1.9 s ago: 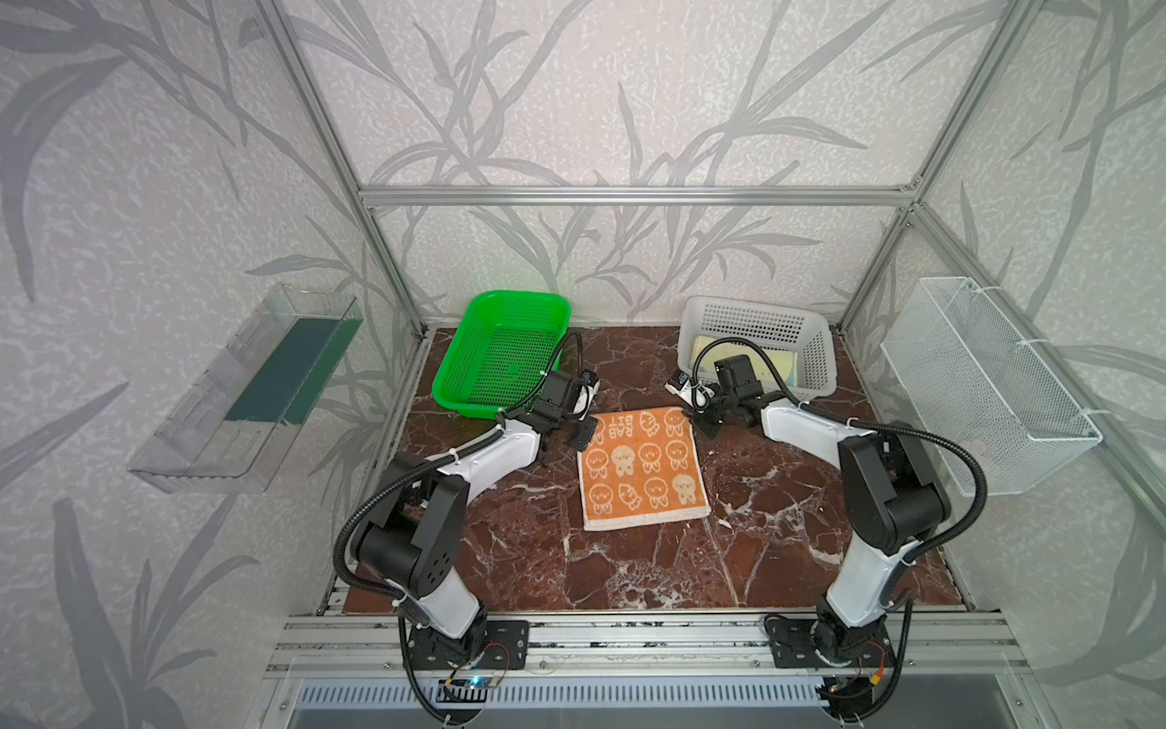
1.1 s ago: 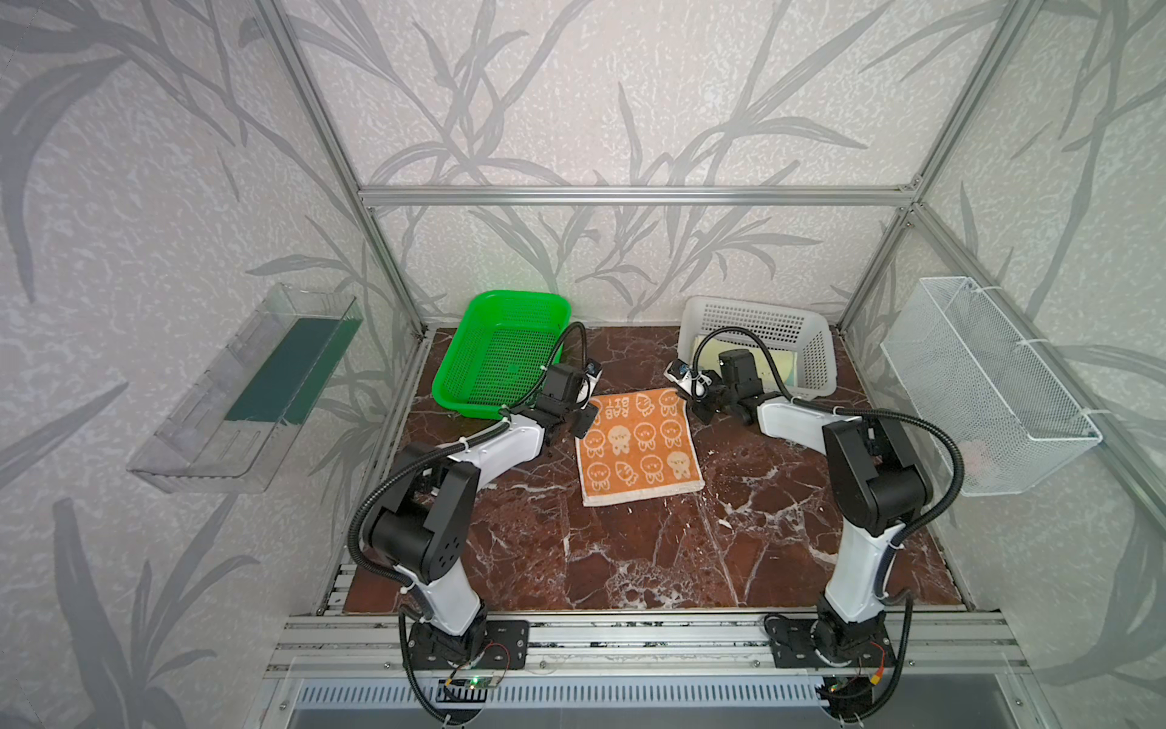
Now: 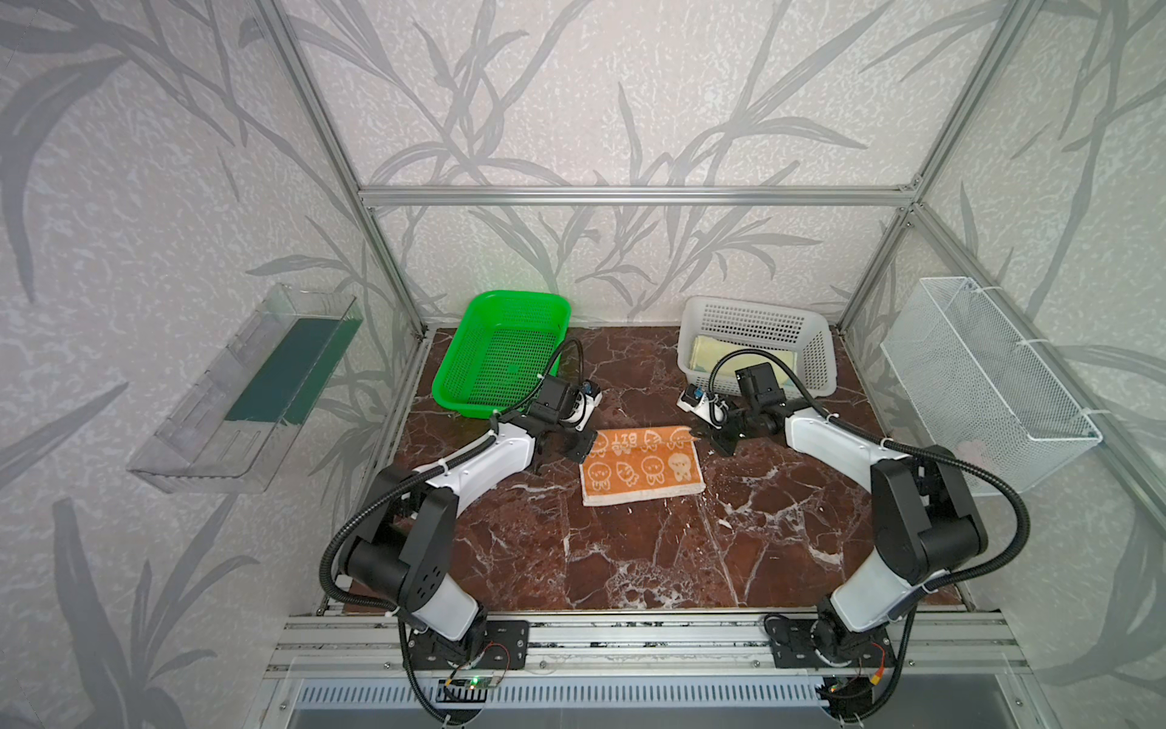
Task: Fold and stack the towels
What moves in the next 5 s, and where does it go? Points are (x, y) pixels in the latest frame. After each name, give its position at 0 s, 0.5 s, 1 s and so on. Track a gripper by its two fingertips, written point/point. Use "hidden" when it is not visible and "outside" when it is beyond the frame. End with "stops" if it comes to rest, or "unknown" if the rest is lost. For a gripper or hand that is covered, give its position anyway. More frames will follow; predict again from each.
orange patterned towel: (641, 465) (644, 471) (646, 476) (648, 480) stops
robot's left gripper: (589, 436)/(589, 436) (597, 460)/(597, 460) (599, 474)/(599, 474) (601, 484)/(601, 484) (597, 483)/(604, 487) (592, 483)/(600, 487) (600, 482)/(606, 485) (609, 486)/(612, 487) stops
robot's right gripper: (692, 433)/(692, 432) (695, 466)/(695, 465) (703, 476)/(703, 475) (703, 489)/(703, 487) (705, 515)/(709, 499) (699, 516)/(702, 496) (687, 472)/(721, 456) (694, 478)/(729, 474) (694, 483)/(721, 484) (687, 478)/(703, 479) (682, 476)/(684, 476)

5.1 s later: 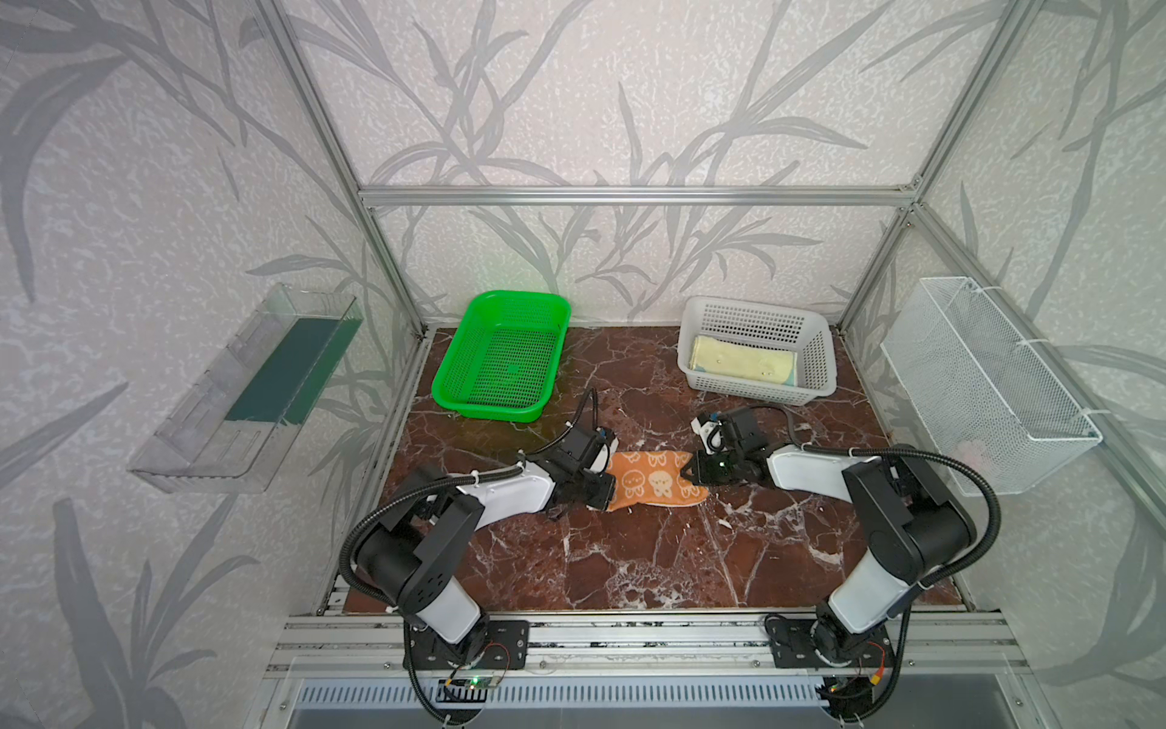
orange patterned towel: (656, 479) (648, 433) (634, 383) (660, 360) (690, 348) (728, 349) (751, 353) stops
robot's left gripper: (612, 488)/(617, 490) (606, 478)/(616, 482) (604, 472)/(617, 477) (597, 462)/(620, 470) (598, 458)/(622, 467) (599, 459)/(624, 468) (600, 459)/(624, 469) (603, 462)/(626, 471) (599, 454)/(625, 465) (535, 424)/(567, 432) (469, 434)/(501, 431)
robot's right gripper: (682, 473)/(684, 473) (671, 410)/(673, 410) (658, 359)/(660, 358) (682, 329)/(684, 328) (723, 335)/(726, 335) (763, 345)/(766, 345) (781, 342)/(784, 342) (784, 358)/(802, 360) (780, 354)/(820, 356) (742, 382)/(782, 377) (737, 444)/(777, 435)

